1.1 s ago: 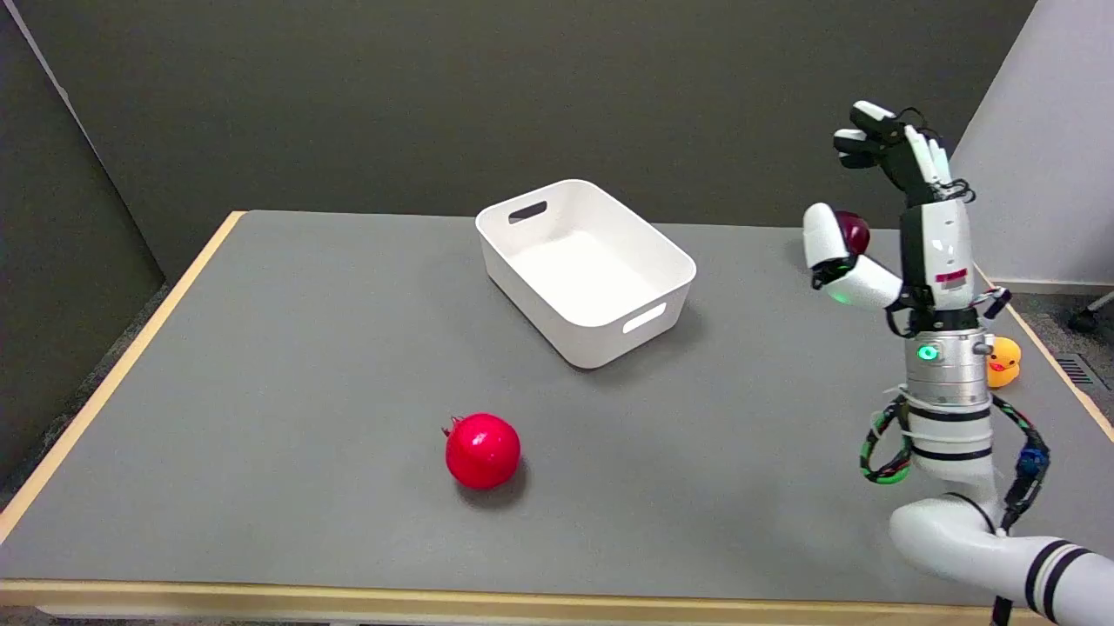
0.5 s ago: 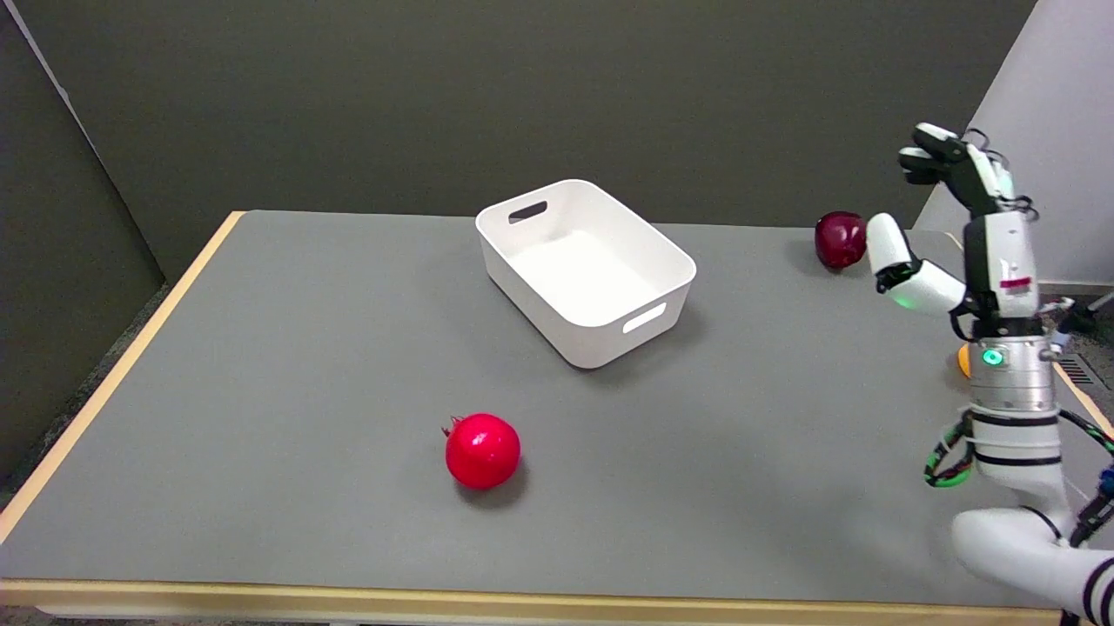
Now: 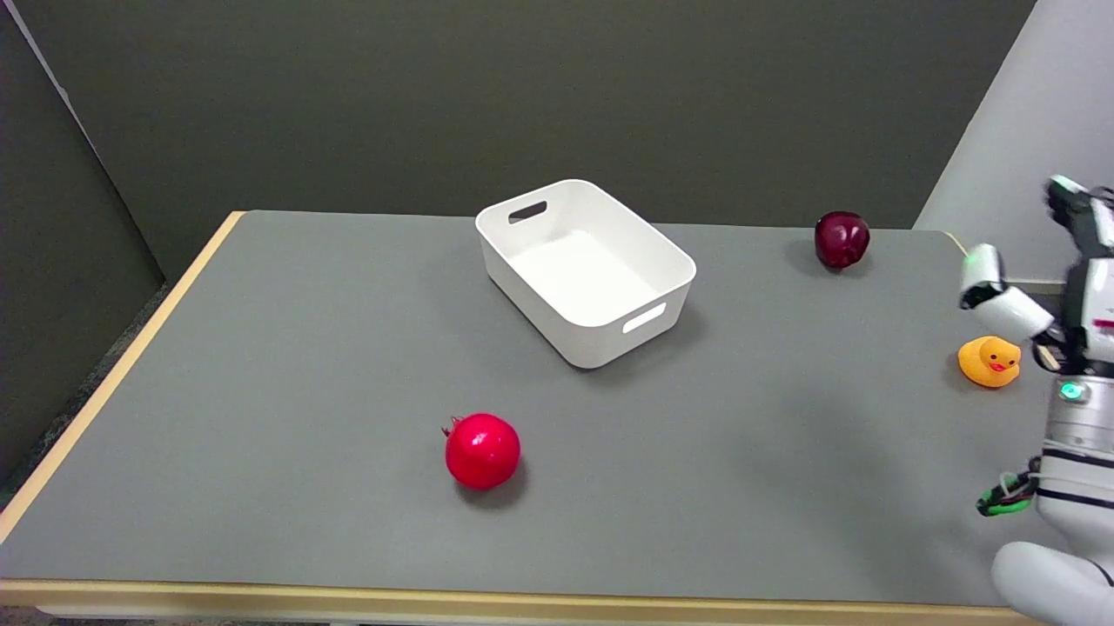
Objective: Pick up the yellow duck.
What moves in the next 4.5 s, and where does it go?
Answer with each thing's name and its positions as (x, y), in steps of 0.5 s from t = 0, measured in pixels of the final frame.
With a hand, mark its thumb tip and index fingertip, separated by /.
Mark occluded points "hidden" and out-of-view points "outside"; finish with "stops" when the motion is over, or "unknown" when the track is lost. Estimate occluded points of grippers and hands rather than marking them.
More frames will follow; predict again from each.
yellow rubber duck: (989, 362) (989, 362) (989, 362) (989, 362) (989, 362) (989, 362) (989, 360) (989, 359) (984, 354) (967, 342)
five-fingered robot hand: (983, 249)/(1051, 191) (1024, 301)/(1101, 264) (1006, 330)/(1074, 320) (980, 346)/(1057, 332) (965, 354)/(1038, 338) (955, 350)/(1021, 338) (947, 345)/(1011, 332) (953, 348)/(1001, 325) (956, 345)/(988, 325) (940, 333)/(966, 313)

